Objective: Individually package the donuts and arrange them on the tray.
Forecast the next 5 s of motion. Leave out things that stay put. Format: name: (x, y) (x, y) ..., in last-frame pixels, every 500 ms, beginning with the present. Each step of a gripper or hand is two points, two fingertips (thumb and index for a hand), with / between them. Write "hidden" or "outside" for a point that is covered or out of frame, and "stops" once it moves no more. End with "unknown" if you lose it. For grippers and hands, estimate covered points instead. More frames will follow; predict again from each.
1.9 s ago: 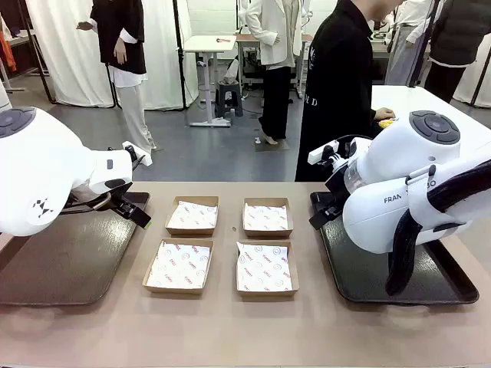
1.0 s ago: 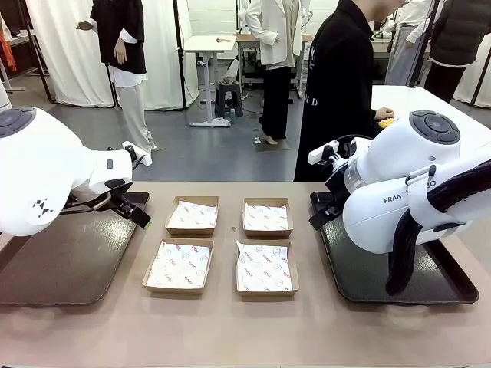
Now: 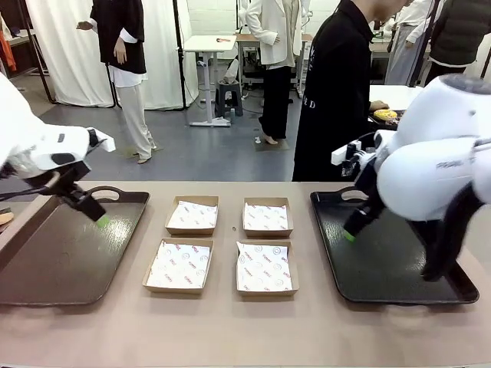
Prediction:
small black serving tray: (394, 125) (393, 125) (391, 125) (356, 125) (312, 125) (268, 126) (252, 135) (243, 146) (236, 152) (231, 158) (233, 158)
yellow frosted donut: (385, 115) (381, 114) (377, 114) (350, 114) (316, 115) (282, 116) (271, 124) (266, 134) (260, 138) (255, 143) (256, 143)
dark donut with purple and white drizzle: hidden hidden (371, 121) (337, 118) (294, 115) (251, 112) (235, 119) (227, 129) (218, 135) (211, 140) (212, 140)
red frosted donut: hidden hidden (403, 127) (360, 126) (306, 124) (252, 123) (233, 132) (222, 144) (214, 151) (208, 158) (210, 158)
chocolate donut with sprinkles: hidden hidden (407, 120) (372, 122) (328, 124) (284, 127) (269, 137) (261, 149) (257, 155) (254, 161) (255, 160)
hand on the left: outside outside (383, 134)/(380, 140) (339, 129)/(335, 135) (283, 122)/(279, 127) (228, 116)/(223, 120) (208, 123)/(202, 128) (196, 134)/(190, 139) (184, 141)/(178, 146) (176, 148)/(170, 153) (177, 148)/(172, 152)
hand on the right: (384, 107)/(389, 107) (387, 107)/(391, 108) (389, 107)/(394, 109) (366, 111)/(371, 114) (336, 116)/(341, 120) (307, 122)/(311, 127) (299, 131)/(303, 136) (296, 141)/(300, 146) (293, 146)/(297, 151) (290, 151)/(295, 156) (291, 151)/(295, 156)
robot's left gripper: (102, 226)/(78, 208) (73, 231)/(52, 211) (76, 231)/(55, 216) (7, 192)/(9, 211) outside outside outside stops
robot's right gripper: (375, 218)/(351, 237) (408, 225)/(386, 249) (396, 228)/(374, 246) (432, 232)/(432, 221) (467, 214)/(483, 183) (487, 221)/outside outside stops

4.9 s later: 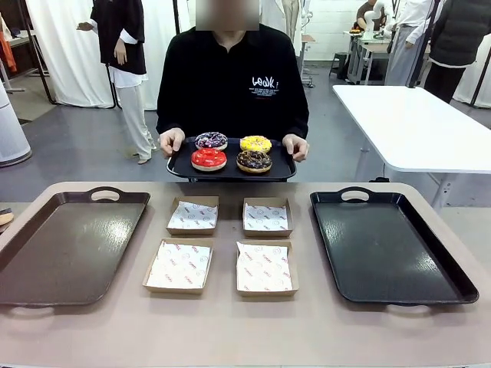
small black serving tray: (232, 159) (237, 151) (242, 148) (245, 145) stops
yellow frosted donut: (255, 144) (260, 136) (264, 134) (267, 133) (265, 132) stops
dark donut with purple and white drizzle: (211, 142) (218, 134) (222, 132) (226, 130) stops
red frosted donut: (209, 159) (215, 150) (220, 147) (224, 145) stops
chocolate donut with sprinkles: (254, 162) (258, 153) (262, 150) (265, 147) (265, 146) stops
hand on the left: (176, 149)/(170, 154) (184, 142)/(179, 146) (190, 139)/(184, 144) (194, 137)/(189, 142) stops
hand on the right: (290, 153)/(295, 157) (294, 145)/(298, 149) (296, 143)/(300, 147) (298, 141)/(302, 145) (295, 139)/(301, 143) (294, 138)/(299, 143) (292, 137)/(298, 143) stops
robot's right gripper: outside outside outside (453, 192)/(458, 157) (370, 170)/(349, 147) (340, 189)/(310, 178) (336, 196)/(307, 187) (335, 194)/(305, 185) (329, 199)/(294, 194) (308, 187)/(273, 184) (302, 193)/(270, 190)

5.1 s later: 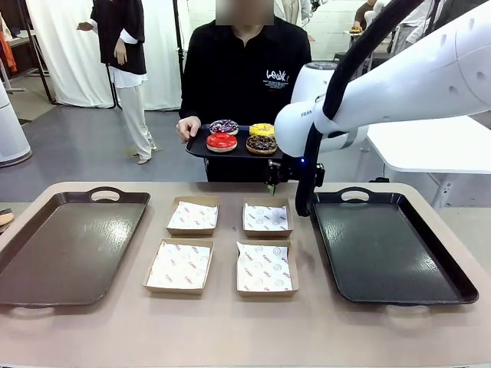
yellow frosted donut: (263, 131) (262, 130) (262, 130) (262, 130) (262, 130) (261, 132) (261, 133) (260, 132) (260, 133) (256, 124) (254, 120)
paper-lined cardboard box: (268, 217) (268, 217) (268, 217) (268, 217) (268, 217) (266, 218) (268, 215) (270, 200) (270, 179) (269, 167) (269, 166)
hand on the left: (193, 135)/(187, 140) (192, 134)/(187, 140) (193, 135)/(187, 140) (193, 135)/(187, 140) (193, 135)/(187, 140) (193, 135)/(186, 140) (191, 137)/(185, 143) (228, 129)/(229, 130) (255, 128)/(263, 127) (257, 123)/(267, 120) (248, 119)/(260, 113)
robot's right gripper: (304, 196)/(273, 194) (310, 208)/(279, 205) (308, 213)/(277, 210) (301, 217)/(277, 215) (294, 219)/(280, 217) (288, 219)/(286, 218) (290, 215)/(289, 215) (292, 196)/(292, 196) (294, 172)/(294, 172) (298, 161)/(298, 161) (294, 161)/(294, 161)

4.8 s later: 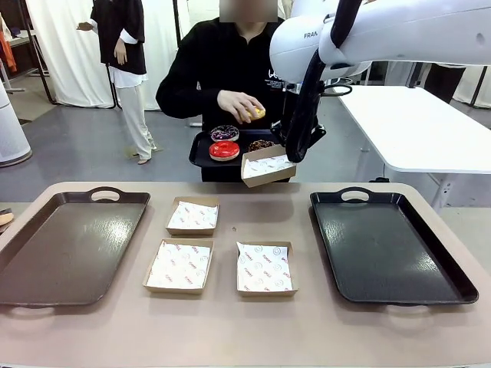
small black serving tray: (245, 149) (245, 150) (245, 150) (244, 150) (235, 152) (233, 151) (234, 149) (244, 143) (254, 138) (250, 136) (243, 135)
yellow frosted donut: (252, 113) (257, 131) (261, 150) (264, 165) (264, 165) (310, 168) (359, 176) (359, 189) stops
dark donut with purple and white drizzle: (225, 134) (225, 135) (225, 135) (223, 136) (214, 136) (211, 136) (212, 135) (222, 130) (233, 125) (229, 122) (222, 121)
red frosted donut: (224, 151) (225, 151) (225, 152) (224, 152) (214, 152) (212, 151) (213, 149) (223, 143) (234, 138) (230, 135) (223, 134)
chocolate donut with sprinkles: (263, 149) (264, 149) (264, 149) (263, 149) (254, 150) (252, 150) (254, 149) (264, 144) (272, 138) (269, 136) (262, 135)
paper-lined cardboard box: (269, 166) (269, 166) (269, 167) (269, 167) (269, 167) (318, 169) (369, 176) (370, 189) stops
hand on the left: (252, 116)/(264, 110) (242, 124)/(253, 119) (232, 132)/(243, 128) (218, 140)/(226, 138) (188, 143)/(185, 147) (181, 143)/(176, 147) (181, 141)/(177, 145) (192, 136)/(188, 142) (204, 130)/(199, 136) (200, 128)/(196, 134) (193, 127)/(189, 133)
hand on the right: outside outside outside outside (284, 141)/(288, 146) (284, 143)/(289, 148) (285, 145)/(290, 149) (294, 140)/(299, 144) (302, 134)/(307, 138) (298, 131)/(303, 136) (292, 128)/(297, 135)
robot's left gripper: outside outside outside outside outside outside (68, 137)/(47, 158) (123, 162)/(95, 170) (153, 181)/(122, 180) (172, 192)/(141, 191) (173, 192)/(142, 191)
robot's right gripper: (294, 161)/(294, 161) (294, 161)/(294, 161) (294, 161)/(294, 161) (294, 161)/(294, 161) (294, 161)/(294, 161) (335, 157)/(335, 157) (395, 171)/(395, 171) (391, 187)/(391, 187) stops

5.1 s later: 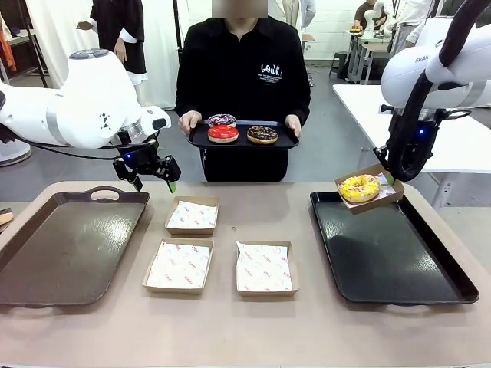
yellow frosted donut: (359, 188) (359, 188) (360, 196) (361, 206) (362, 210) (361, 210) (361, 209) (362, 211) stops
paper-lined cardboard box: (369, 189) (369, 189) (370, 196) (371, 206) (371, 210) (371, 210) (371, 210) (371, 213) stops
robot's left gripper: (173, 192)/(142, 190) (173, 192)/(142, 190) (170, 197)/(139, 195) (175, 195)/(144, 192) (183, 204)/(151, 201) (186, 212)/(155, 210) (187, 214)/(156, 212) (188, 212)/(158, 210) (178, 212)/(171, 211) (179, 212)/(170, 212) (175, 211)/(175, 211)
robot's right gripper: (393, 183)/(392, 183) (393, 183)/(392, 183) (393, 190)/(392, 190) (395, 205)/(395, 205) (393, 206)/(392, 206) (392, 207)/(392, 207) (392, 207)/(391, 207) (392, 207)/(391, 207) (396, 208)/(386, 207) (406, 206)/(379, 204) (408, 203)/(376, 201)

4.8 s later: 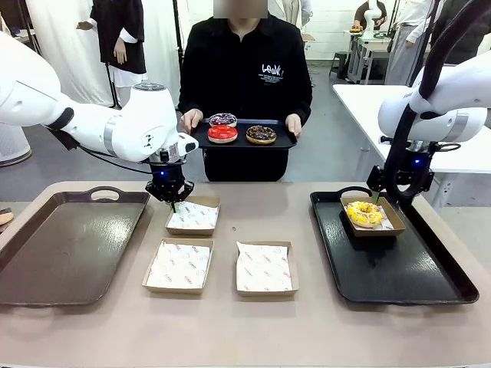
small black serving tray: (242, 134) (242, 134) (242, 134) (242, 134) (242, 136) (244, 138) (246, 139) (247, 140) (244, 141) (237, 141) (232, 142)
dark donut with purple and white drizzle: (223, 120) (223, 120) (222, 120) (222, 120) (222, 121) (212, 112) (212, 132) (202, 159) (198, 165) stops
red frosted donut: (222, 134) (222, 134) (222, 134) (222, 134) (222, 136) (224, 138) (227, 141) (228, 143) (225, 143) (218, 142) (213, 141)
chocolate donut with sprinkles: (261, 135) (261, 135) (261, 135) (261, 136) (260, 137) (263, 139) (265, 141) (266, 142) (263, 143) (257, 143) (251, 142)
paper-lined cardboard box: (193, 215) (191, 205) (189, 195) (189, 173) (192, 167) stops
hand on the left: (193, 127)/(189, 132) (197, 125)/(190, 130) (200, 123)/(190, 127) (208, 113)/(193, 122) (239, 116)/(232, 119) (219, 109)/(224, 106) (219, 130)/(229, 129) (213, 156)/(221, 162) (197, 148)/(200, 155) (184, 130)/(180, 136) (184, 130)/(180, 136)
hand on the right: (292, 131)/(296, 136) (292, 131)/(296, 136) (292, 131)/(296, 136) (292, 132)/(296, 137) (291, 133)/(295, 139) (293, 135)/(297, 140) (294, 136)/(298, 140) (294, 136)/(298, 140) (291, 136)/(296, 140) (286, 137)/(292, 141) (282, 138)/(287, 144)
robot's left gripper: (175, 211)/(175, 211) (174, 210)/(174, 210) (170, 185)/(170, 185) (169, 161)/(168, 161) (172, 155)/(171, 155) stops
robot's right gripper: (408, 204)/(376, 202) (410, 202)/(377, 198) (462, 190)/(439, 168) outside/(489, 156) outside outside stops

